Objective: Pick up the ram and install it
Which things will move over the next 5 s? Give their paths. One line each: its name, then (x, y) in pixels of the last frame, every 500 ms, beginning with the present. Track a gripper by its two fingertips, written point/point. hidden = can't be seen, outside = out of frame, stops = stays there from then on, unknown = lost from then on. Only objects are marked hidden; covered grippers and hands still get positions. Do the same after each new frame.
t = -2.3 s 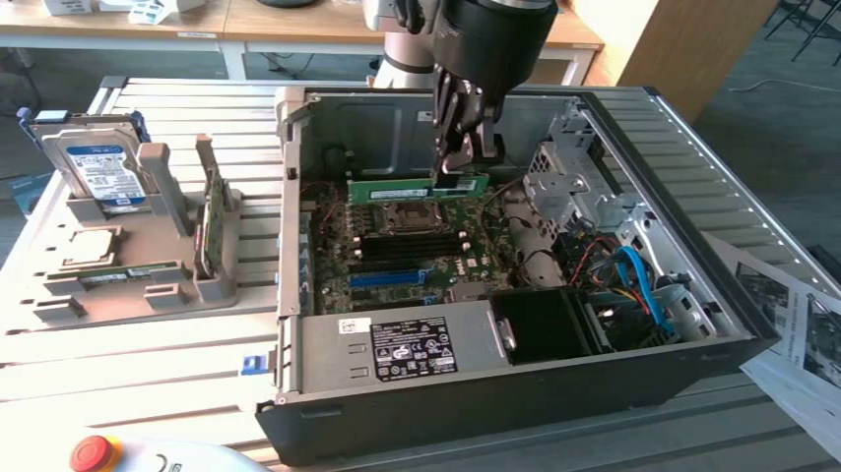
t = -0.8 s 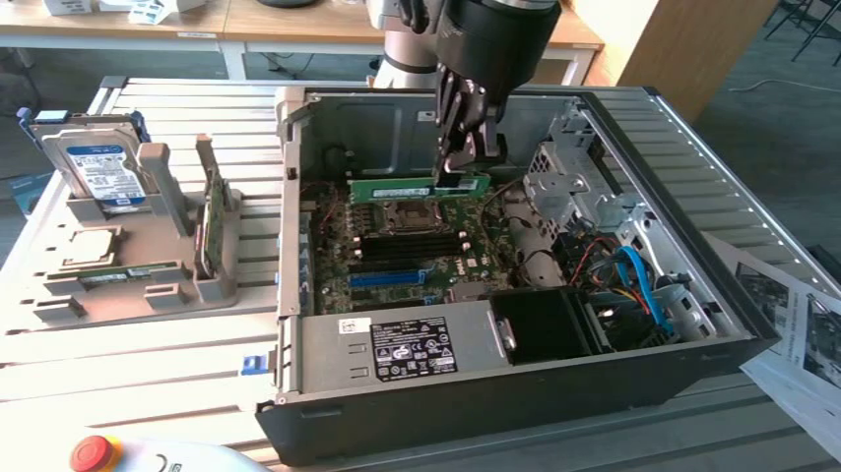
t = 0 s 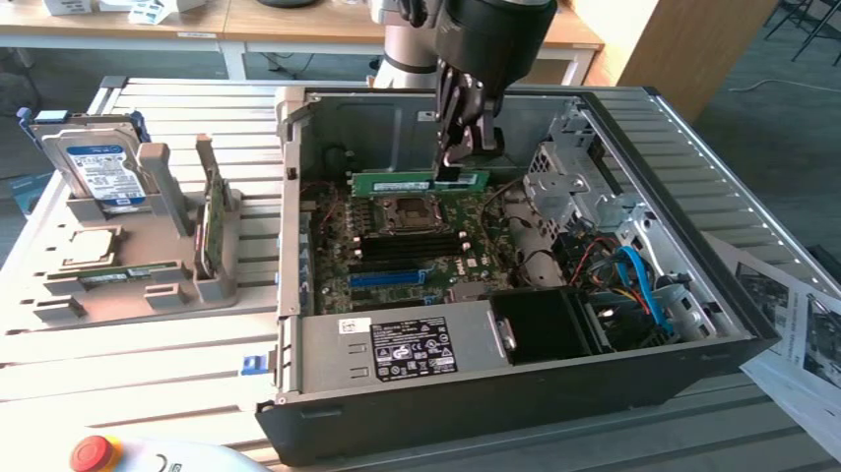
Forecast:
green RAM stick: (419, 182) (419, 180) (420, 177) (420, 175) (420, 173) (420, 170) (420, 167) (420, 164) stops
gripper: (442, 176)/(443, 178) (442, 173)/(442, 175) (442, 171)/(442, 172) (442, 168)/(442, 170) (442, 166)/(442, 167) (442, 163)/(442, 164) (441, 160)/(442, 161) (441, 157)/(441, 158) (440, 154)/(440, 155) (439, 150)/(439, 152) (439, 148)/(439, 149)

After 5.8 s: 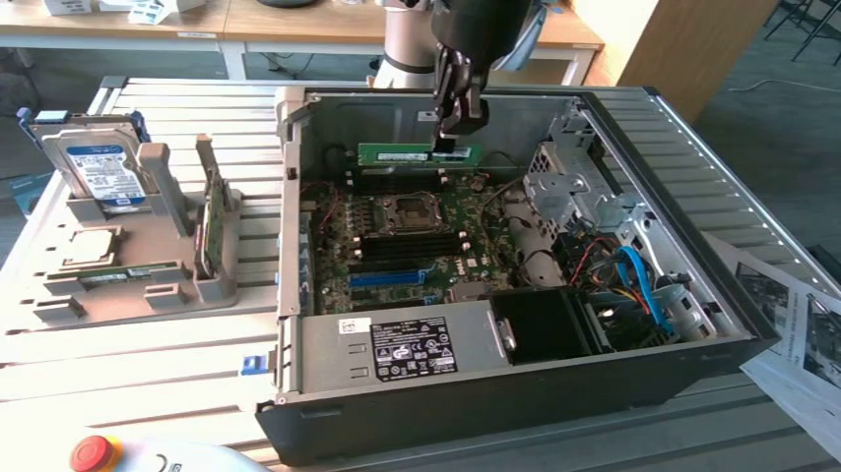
green RAM stick: (419, 155) (419, 155) (419, 155) (419, 156) (419, 160) (418, 164) (418, 168) (418, 172) (417, 175) stops
gripper: (439, 147)/(439, 149) (439, 147)/(440, 148) (439, 148)/(440, 149) (439, 148)/(440, 149) (439, 151)/(439, 153) (438, 155)/(438, 157) (437, 160)/(438, 161) (436, 164)/(437, 165) (436, 167)/(436, 169) stops

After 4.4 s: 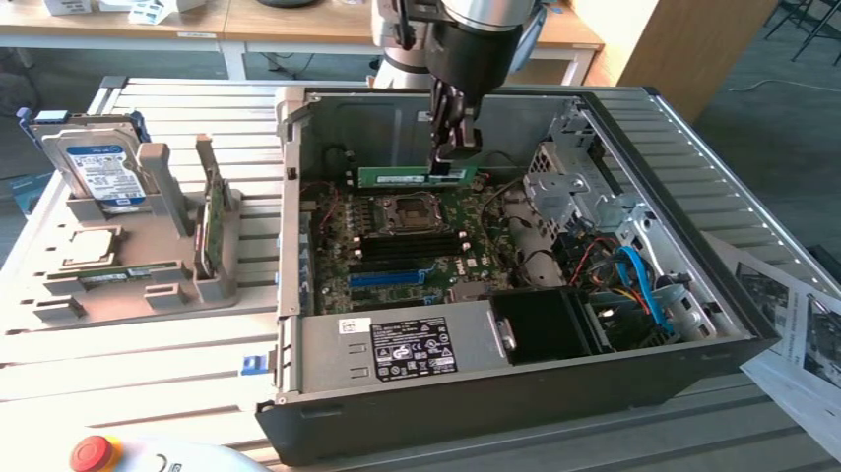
green RAM stick: (417, 177) (416, 180) (415, 184) (415, 188) (415, 191) (414, 194) (414, 197) (414, 200) (413, 203) stops
gripper: (435, 170)/(436, 171) (435, 173)/(435, 174) (434, 177)/(434, 178) (433, 181)/(434, 182) (433, 185)/(433, 186) (432, 188)/(432, 189) (431, 191)/(432, 192) (431, 194)/(431, 195) (430, 197)/(431, 198) (430, 200)/(430, 201) (429, 204)/(429, 205)

